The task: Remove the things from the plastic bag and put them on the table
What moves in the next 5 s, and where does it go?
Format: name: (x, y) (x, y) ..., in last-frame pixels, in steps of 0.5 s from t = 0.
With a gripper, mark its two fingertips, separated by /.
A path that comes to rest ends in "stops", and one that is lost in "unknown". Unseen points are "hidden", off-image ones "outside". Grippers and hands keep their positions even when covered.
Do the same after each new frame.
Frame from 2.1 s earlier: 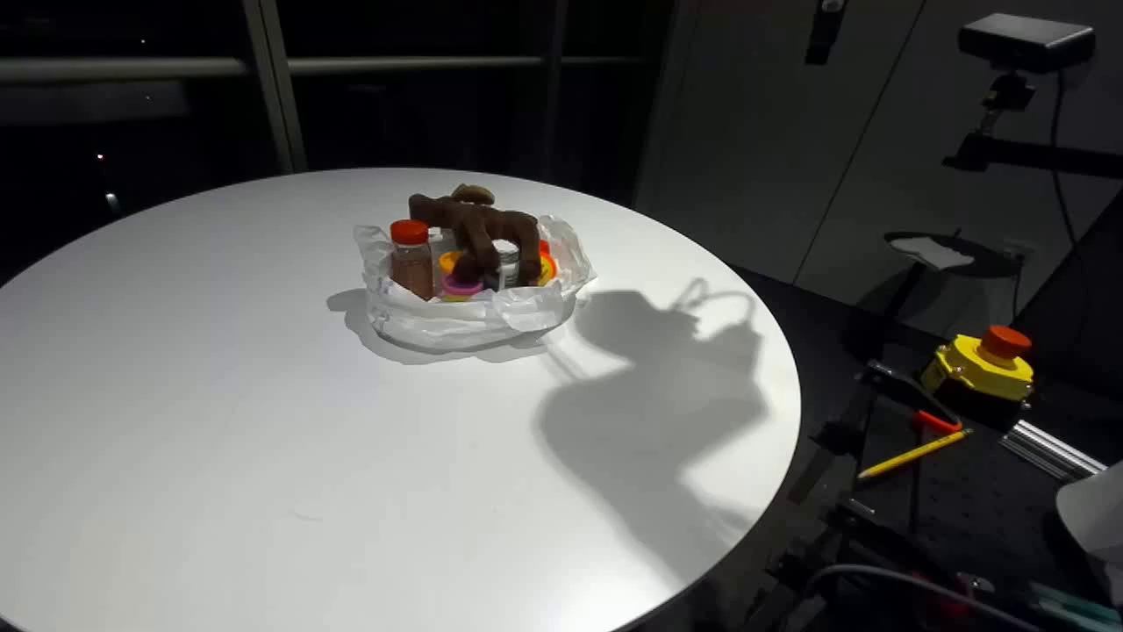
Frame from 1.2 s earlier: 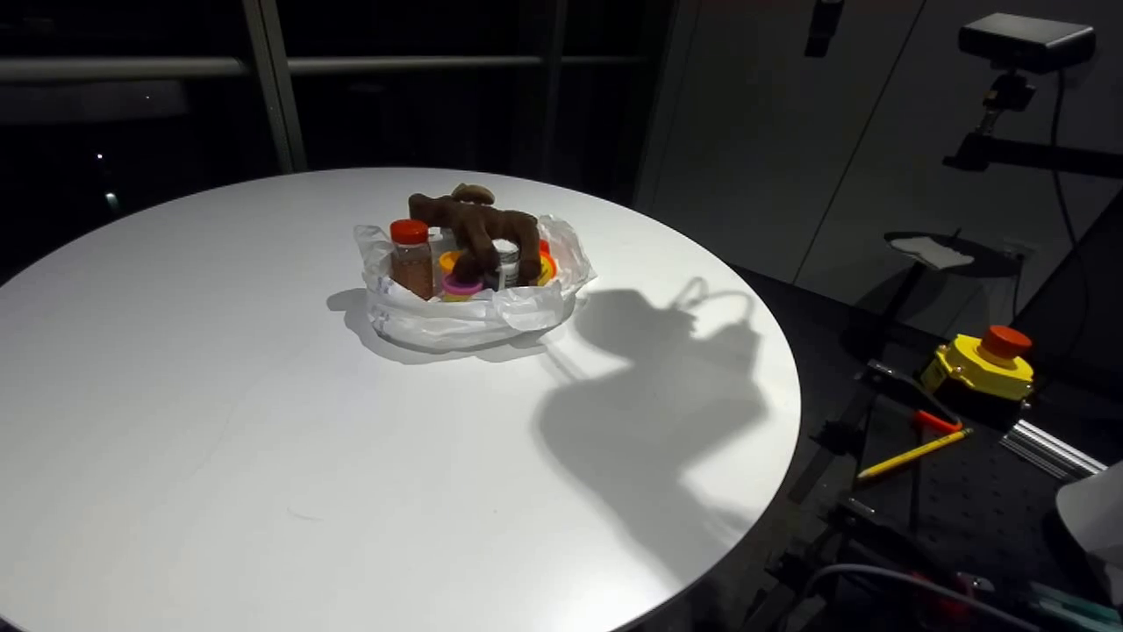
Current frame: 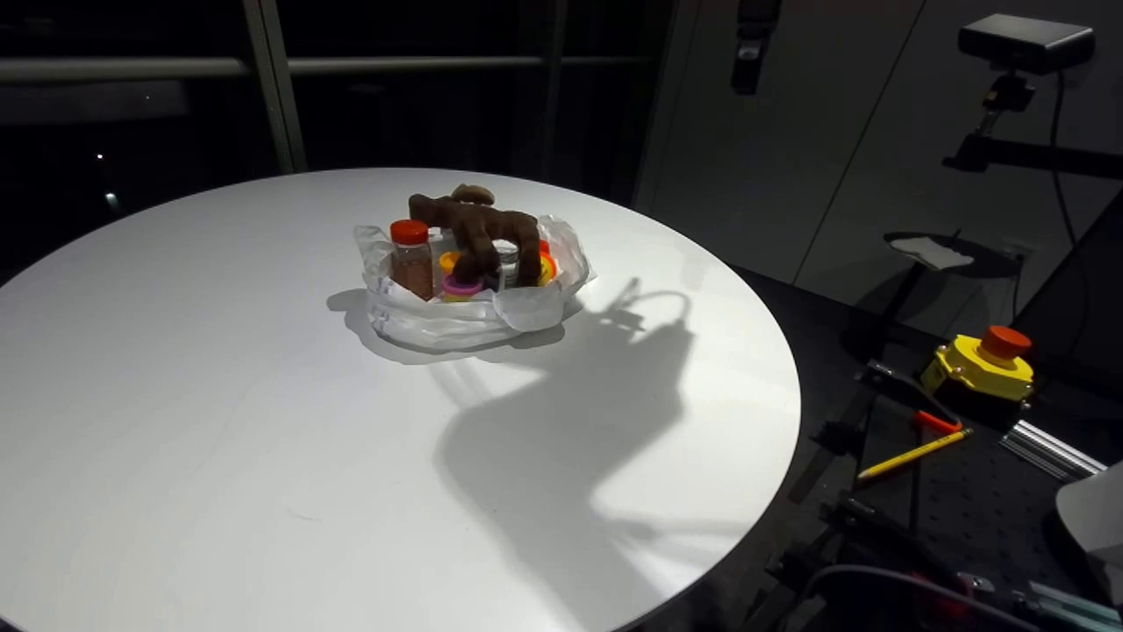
brown plush moose: (479, 232) (479, 232) (479, 232) (479, 232) (479, 232) (483, 230) (489, 204) (457, 139) (438, 229) (425, 380) (411, 444)
gripper: (748, 93)/(747, 90) (586, 139)/(566, 162) (530, 170)/(505, 202) (511, 188)/(483, 221) (496, 209)/(476, 230) (487, 217)/(485, 219) (495, 193)/(492, 196) (471, 102)/(467, 103) (432, 129)/(429, 129) (462, 359)/(462, 364) (423, 320)/(419, 348)

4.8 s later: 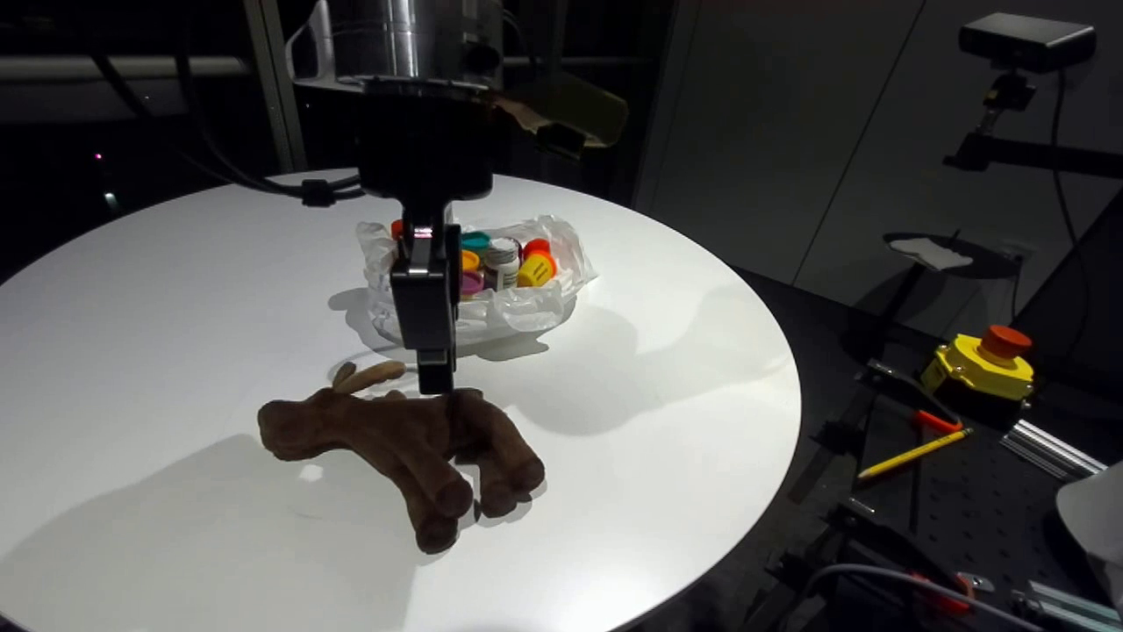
spice jar with red lid: (411, 262) (411, 262) (411, 262) (411, 262) (411, 262) (412, 263) (414, 259) (424, 240) (425, 195) (491, 243) (507, 320)
gripper: (442, 373)/(440, 387) (449, 227)/(440, 269) (472, 235)/(452, 281) (435, 222)/(402, 267) (429, 200)/(389, 242) (425, 216)/(387, 252) (412, 224)/(390, 241) (427, 212)/(404, 227) (426, 153)/(401, 164) (482, 196)/(468, 208) (514, 284)/(507, 304)

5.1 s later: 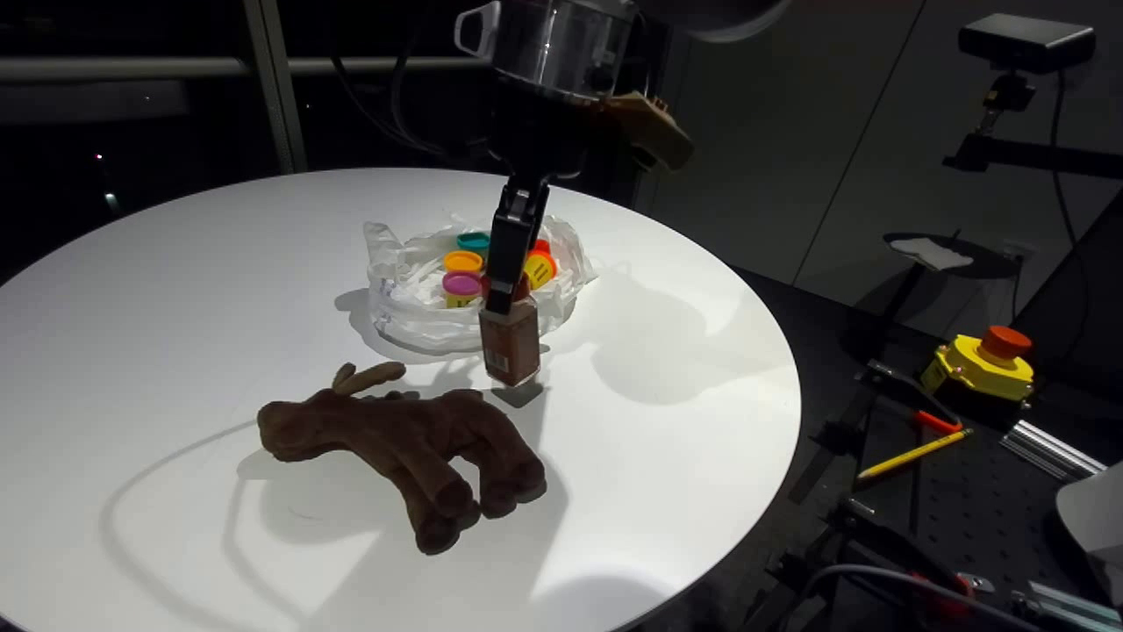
spice jar with red lid: (509, 330) (510, 346) (510, 362) (517, 375) stops
gripper: (506, 287)/(500, 307) (475, 290)/(467, 316) (499, 315)/(498, 344) (515, 335)/(515, 366) (508, 251)/(493, 302) (531, 240)/(492, 279) (492, 287)/(428, 313) (489, 269)/(420, 285) (487, 285)/(417, 299) (480, 289)/(410, 300) (478, 285)/(407, 295)

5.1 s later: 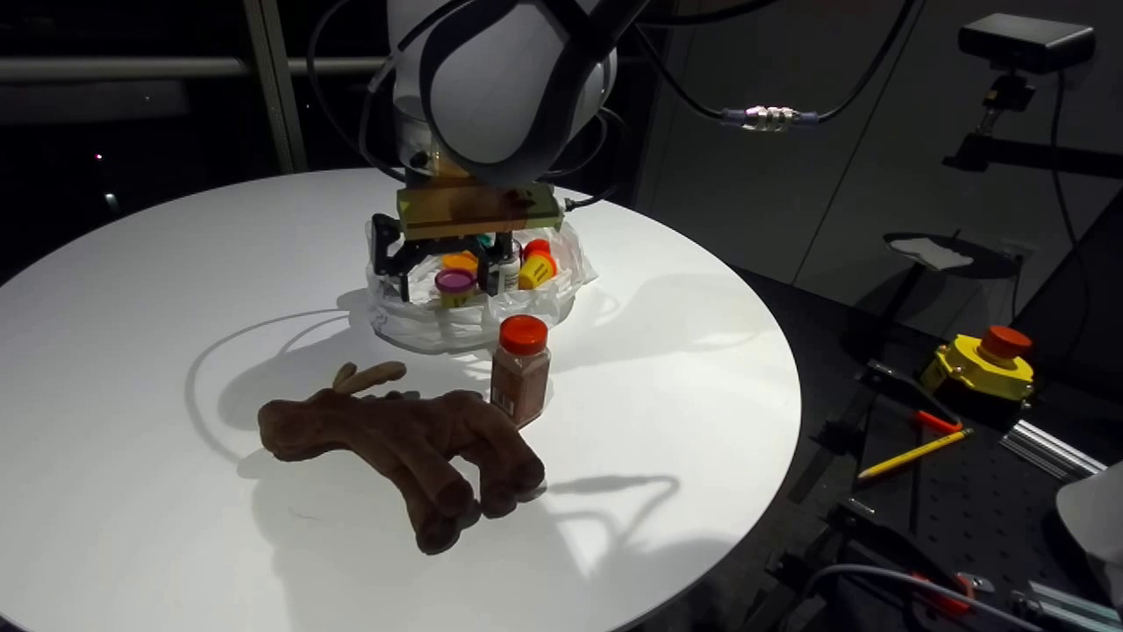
play-doh tub with pink lid: (454, 291) (456, 291) (457, 293) (465, 269) (478, 229) (494, 207) (523, 260) (552, 313) (574, 351) stops
gripper: (478, 284)/(407, 295) (480, 286)/(409, 297) (493, 286)/(425, 297) (477, 293)/(442, 297) (476, 240)/(440, 243) (520, 198)/(482, 207) (580, 272)/(546, 286) (591, 334)/(559, 347) (596, 308)/(539, 323) (559, 228)/(485, 225) (525, 228)/(453, 231)

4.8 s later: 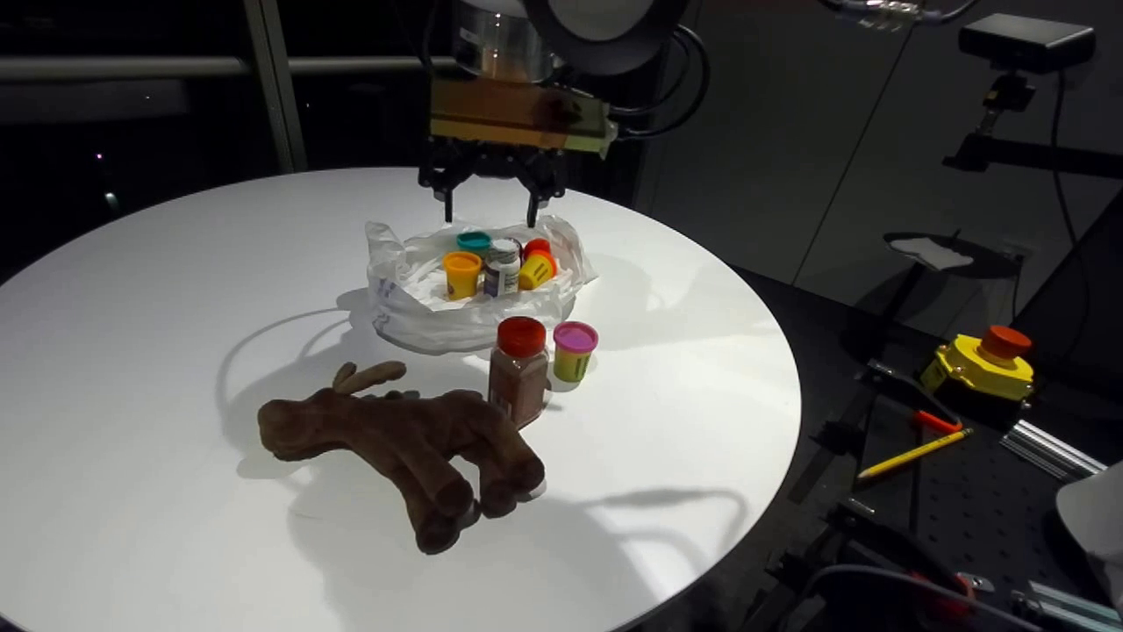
white pill bottle: (502, 269) (502, 269) (502, 269) (500, 265) (498, 262) (536, 221) (595, 248) (618, 304) (609, 320) stops
gripper: (526, 222)/(451, 217) (524, 238)/(456, 244) (537, 241)/(472, 246) (524, 251)/(485, 251) (514, 244)/(487, 243) (547, 186)/(517, 183) (619, 225)/(588, 226) (632, 278)/(604, 284) (630, 282)/(582, 288) (585, 201)/(515, 201) (504, 230)/(433, 233)

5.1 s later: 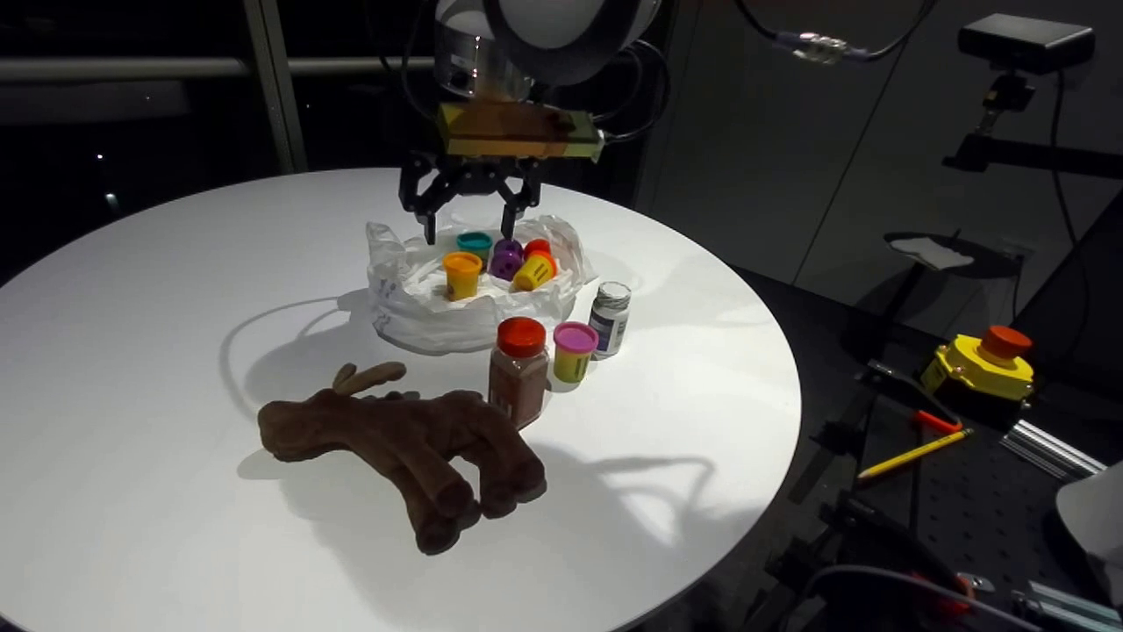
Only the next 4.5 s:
white pill bottle: (609, 320) (609, 320) (609, 320) (609, 320) (609, 320) (609, 320) (609, 320) (617, 320) (640, 323) (664, 326)
play-doh tub with orange lid: (461, 274) (461, 274) (460, 274) (456, 274) (456, 257) (477, 212) (529, 219) (584, 259) (597, 252) (611, 245)
gripper: (502, 234)/(432, 239) (484, 244)/(419, 252) (483, 255)/(420, 265) (475, 266)/(429, 275) (468, 262)/(436, 268) (492, 195)/(458, 196) (537, 218)/(502, 214) (630, 284)/(595, 273) (657, 290)/(625, 274) (631, 267)/(598, 253)

